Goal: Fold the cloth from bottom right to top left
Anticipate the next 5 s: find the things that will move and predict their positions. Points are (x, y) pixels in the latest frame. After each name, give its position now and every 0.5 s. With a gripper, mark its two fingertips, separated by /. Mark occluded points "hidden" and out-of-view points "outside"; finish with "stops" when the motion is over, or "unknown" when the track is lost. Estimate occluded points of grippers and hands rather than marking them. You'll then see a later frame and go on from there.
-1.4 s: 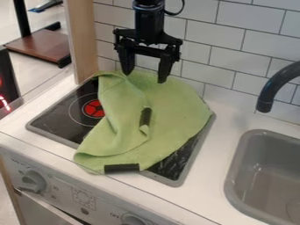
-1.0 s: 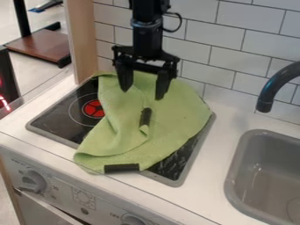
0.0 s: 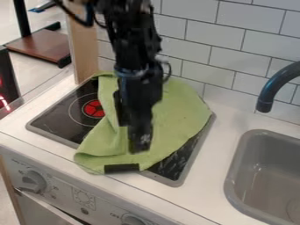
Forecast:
green cloth: (143, 121) (143, 121) (143, 121) (143, 121) (143, 122) (144, 123) (145, 124) (149, 114) (152, 109) (147, 106) (143, 102)
black robot gripper: (125, 128)/(134, 153) (129, 147)/(132, 177) (134, 149)/(139, 178) (131, 149)/(135, 177) (129, 152)/(132, 175) (130, 159)/(132, 173) (128, 163)/(130, 170) (152, 131)/(155, 136) (161, 109)/(165, 113) (148, 104)/(152, 108) (135, 98)/(139, 102)

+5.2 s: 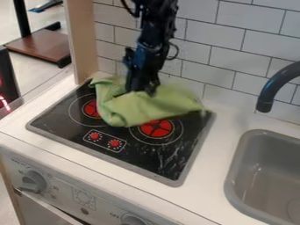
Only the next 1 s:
black robot gripper: (130, 96)/(134, 100) (127, 100)/(132, 104) (125, 101)/(130, 105)

